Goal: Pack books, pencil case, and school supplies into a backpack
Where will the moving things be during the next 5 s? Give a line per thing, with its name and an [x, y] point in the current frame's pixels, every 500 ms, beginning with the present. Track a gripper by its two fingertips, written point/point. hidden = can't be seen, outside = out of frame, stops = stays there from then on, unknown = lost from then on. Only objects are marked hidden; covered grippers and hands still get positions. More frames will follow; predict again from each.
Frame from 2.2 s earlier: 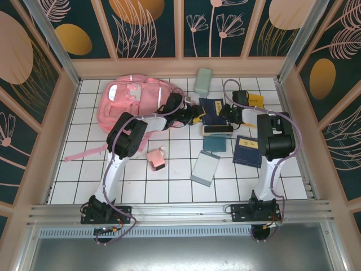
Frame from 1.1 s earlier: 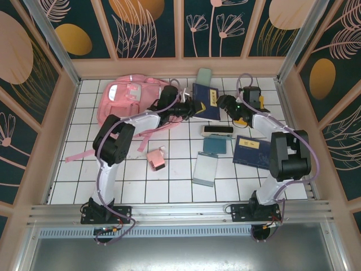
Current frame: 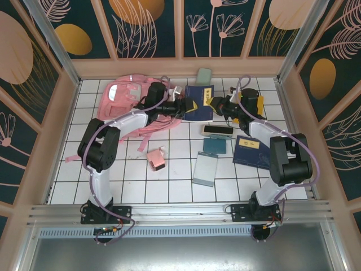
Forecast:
pink backpack: [141, 105] [141, 105] [142, 105] [141, 105] [143, 104] [146, 102] [150, 102] [149, 102] [146, 102] [143, 104] [141, 106]
navy book with yellow label: [198, 104] [200, 104] [202, 102] [199, 103] [191, 104] [170, 103] hidden hidden hidden hidden hidden
left gripper: [198, 106]/[197, 109] [179, 97]/[178, 101] [175, 108]/[174, 112] [175, 105]/[173, 109] [165, 93]/[164, 95] [161, 85]/[160, 87] [161, 82]/[160, 84] [158, 83]/[158, 85] [152, 84]/[151, 86] [154, 89]/[154, 92] [161, 94]/[160, 96]
right gripper: [207, 102]/[210, 106] [209, 101]/[210, 104] [210, 99]/[212, 102] [208, 100]/[210, 103] [200, 101]/[202, 104] [180, 101]/[182, 104] [167, 106]/[169, 109] [165, 106]/[167, 111] [166, 101]/[169, 109] [203, 101]/[205, 105] [230, 100]/[232, 103]

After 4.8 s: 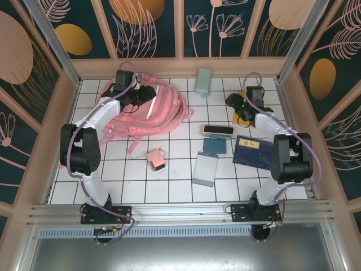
pink backpack: [142, 106] [140, 106] [138, 106] [138, 106] [138, 106] [138, 106] [138, 105] [137, 105] [137, 105] [134, 105] [133, 104]
yellow book: [249, 110] [249, 110] [247, 109] [217, 107] [214, 107] [212, 106] [208, 105] [204, 102] stops
mint green pencil case: [203, 81] [203, 81] [203, 81] [203, 81] [203, 81] [202, 81] [200, 80] [196, 78] stops
left gripper: [156, 93]/[155, 95] [168, 95]/[168, 97] [176, 97]/[176, 99] [187, 95]/[187, 98] [197, 100]/[197, 103] [202, 103]/[201, 106] [202, 104]/[201, 107] [202, 105]/[202, 108] [200, 104]/[200, 106] [196, 102]/[195, 105] [195, 103]/[194, 106]
right gripper: [226, 100]/[227, 103] [237, 100]/[239, 103] [239, 100]/[241, 103] [211, 102]/[213, 104] [214, 105]/[217, 109] [214, 106]/[219, 113] [212, 104]/[219, 115] [209, 99]/[216, 113] [209, 103]/[217, 114] stops

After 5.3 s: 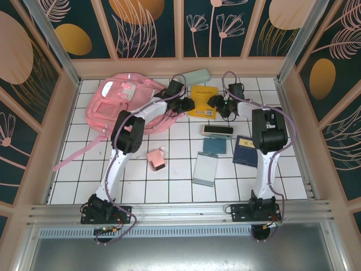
pink backpack: [133, 104] [130, 103] [129, 103] [129, 104] [129, 104] [130, 103] [132, 102] [135, 99] stops
yellow book: [202, 102] [199, 100] [200, 98] [205, 96] [204, 96] [195, 92] [182, 87] [165, 93] hidden hidden hidden
left gripper: [195, 104]/[194, 107] [192, 103]/[191, 106] [192, 104]/[192, 107] [181, 93]/[181, 96] [168, 101]/[166, 105] [159, 103]/[157, 107] [153, 92]/[151, 95] [140, 79]/[140, 81] stops
right gripper: [207, 102]/[216, 111] [208, 101]/[214, 112] [206, 103]/[211, 110] [211, 102]/[214, 106] [209, 102]/[211, 105] [201, 98]/[203, 101] [190, 95]/[191, 97] [168, 101]/[170, 104] [149, 105]/[151, 109] [143, 112]/[146, 117] [146, 114]/[148, 118]

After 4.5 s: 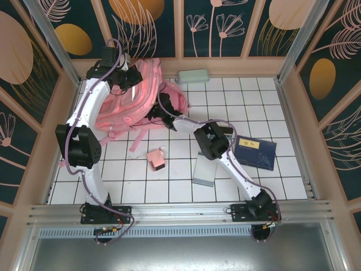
pink backpack: [138, 99] [138, 99] [138, 99] [136, 99] [134, 102] [132, 106] stops
navy book with yellow label: [254, 152] [254, 152] [254, 152] [254, 152] [254, 152] [254, 152] [255, 151] [256, 142] [247, 118] [216, 106] [207, 108]
left gripper: [142, 77]/[142, 80] [143, 78]/[142, 81] [142, 78]/[142, 81] [140, 79]/[140, 82] [143, 86]/[143, 89] [149, 93]/[149, 95] [160, 90]/[160, 92] [165, 87]/[165, 90] [165, 88]/[165, 91] [169, 91]/[169, 94] [182, 99]/[181, 103]
right gripper: [143, 112]/[146, 117] [146, 114]/[148, 118] [142, 114]/[145, 118] [142, 118]/[144, 121] [160, 111]/[163, 114] [189, 107]/[191, 111] [229, 127]/[231, 130] [239, 129]/[240, 132] [228, 105]/[229, 108] [195, 93]/[197, 96] [186, 92]/[189, 96]

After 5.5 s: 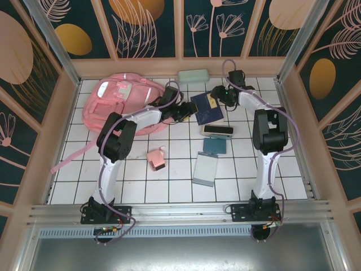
navy book with yellow label: [207, 108] [204, 109] [204, 108] [207, 106] [205, 104] [204, 102] [204, 98] [203, 100] [199, 102] [195, 101] [183, 104]
left gripper: [197, 108]/[191, 116] [197, 110]/[190, 118] [196, 110]/[190, 119] [200, 105]/[195, 113] [201, 106]/[198, 112] [202, 106]/[200, 109] [198, 100]/[197, 103] [178, 94]/[177, 98] [165, 106]/[163, 110] [160, 107]/[158, 110] [145, 90]/[143, 93]
right gripper: [210, 93]/[212, 97] [208, 106]/[210, 110] [208, 105]/[210, 109] [209, 105]/[212, 110] [209, 104]/[215, 114] [209, 103]/[218, 115] [212, 100]/[218, 107] [212, 100]/[215, 104] [207, 101]/[210, 104] [204, 101]/[206, 104] [192, 103]/[194, 106]

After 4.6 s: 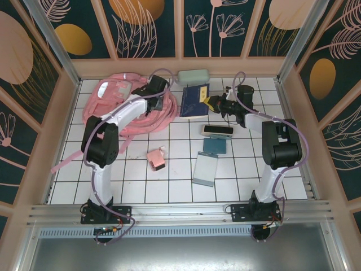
pink backpack: [130, 104] [131, 102] [133, 102] [135, 101] [135, 101] [136, 102] [138, 104] stops
navy book with yellow label: [195, 101] [180, 105] hidden hidden hidden hidden hidden hidden hidden hidden hidden
black and cream stapler: [217, 131] [217, 131] [217, 131] [217, 131] [217, 131] [217, 131] [217, 131] [217, 131] [220, 130] [223, 130] [225, 130]
left gripper: [160, 107]/[158, 110] [141, 86]/[140, 89] [139, 82]/[139, 85] [138, 78]/[137, 81] [138, 79]/[138, 82] [139, 81]/[139, 84] [142, 85]/[142, 88] [144, 87]/[143, 90] stops
right gripper: [203, 100]/[205, 103] [189, 104]/[191, 107] [169, 106]/[171, 109] [149, 107]/[151, 111] [151, 106]/[153, 111] [161, 104]/[163, 110] [182, 108]/[186, 113] [198, 115]/[208, 128] [208, 117]/[222, 137] [213, 116]/[228, 137] [217, 117]/[234, 138]

